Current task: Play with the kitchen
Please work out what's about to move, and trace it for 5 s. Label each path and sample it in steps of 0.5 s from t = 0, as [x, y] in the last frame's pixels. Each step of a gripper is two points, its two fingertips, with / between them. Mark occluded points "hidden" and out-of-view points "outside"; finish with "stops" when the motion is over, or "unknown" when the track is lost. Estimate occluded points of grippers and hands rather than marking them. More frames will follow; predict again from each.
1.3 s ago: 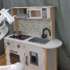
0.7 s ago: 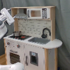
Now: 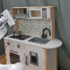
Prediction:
gripper: [13, 12]/[16, 17] [15, 12]/[18, 18] [17, 10]/[20, 16] [19, 13]/[19, 13] [24, 13]/[24, 13] [27, 13]/[27, 13] [30, 13]/[30, 13] [30, 14]/[30, 14] [30, 16]/[30, 16] [30, 16]/[30, 16] [31, 17]/[31, 17]

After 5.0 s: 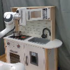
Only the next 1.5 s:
gripper: [31, 17]/[31, 17] [32, 17]/[32, 17] stops

